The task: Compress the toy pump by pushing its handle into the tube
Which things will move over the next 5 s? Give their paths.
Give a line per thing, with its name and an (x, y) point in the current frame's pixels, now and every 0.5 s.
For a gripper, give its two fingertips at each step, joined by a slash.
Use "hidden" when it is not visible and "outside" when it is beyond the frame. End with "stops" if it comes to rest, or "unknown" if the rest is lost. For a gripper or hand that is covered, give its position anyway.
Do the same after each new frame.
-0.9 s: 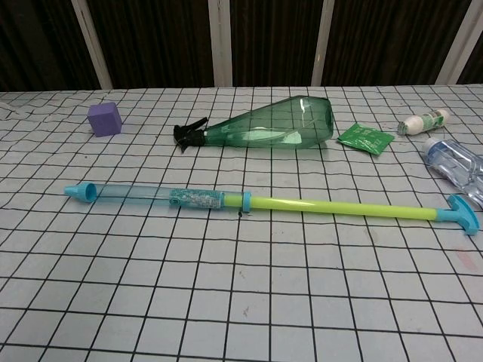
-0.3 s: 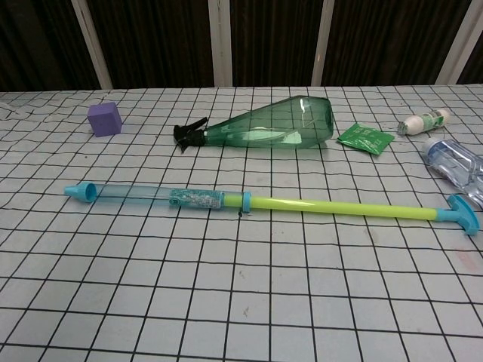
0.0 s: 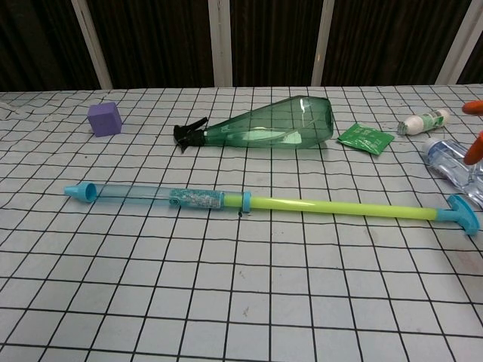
left gripper: outside outside outside outside outside outside (23, 170)/(37, 129) (66, 192)/(85, 161) (75, 201)/(88, 181) (79, 204)/(85, 187) (78, 201)/(82, 186)
right gripper: (481, 198)/(467, 162) (420, 216)/(409, 186) (422, 218)/(417, 195) (428, 220)/(427, 202) (429, 219)/(431, 207) (426, 223)/(425, 211) (424, 226)/(422, 212) (426, 222)/(425, 209) (426, 222)/(424, 210) (426, 221)/(425, 209) (426, 218)/(424, 205)

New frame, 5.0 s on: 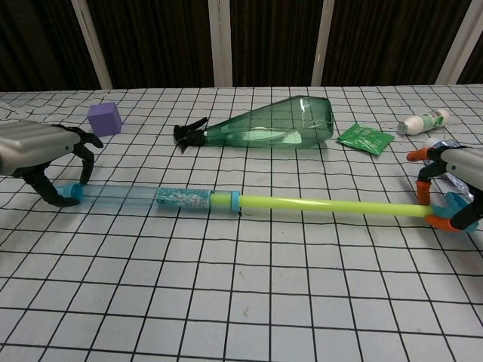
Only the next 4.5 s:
blue and green toy pump: (265, 203) (269, 198) (267, 189) (262, 192) (249, 195) (243, 196) (242, 198) (245, 223) (246, 228) (246, 227)
left gripper: (78, 201)/(82, 186) (88, 195)/(93, 177) (97, 191)/(102, 173) (102, 188)/(106, 169) (103, 188)/(108, 170) (107, 192)/(112, 173) (111, 194)/(116, 176) (107, 202)/(133, 146) (48, 202)/(82, 117) (5, 201)/(41, 101)
right gripper: (426, 218)/(424, 205) (423, 216)/(420, 203) (411, 202)/(409, 189) (391, 213)/(389, 198) (367, 218)/(367, 203) (349, 216)/(349, 201) (341, 218)/(342, 202) (358, 219)/(332, 161) (431, 197)/(405, 123) (481, 181)/(461, 103)

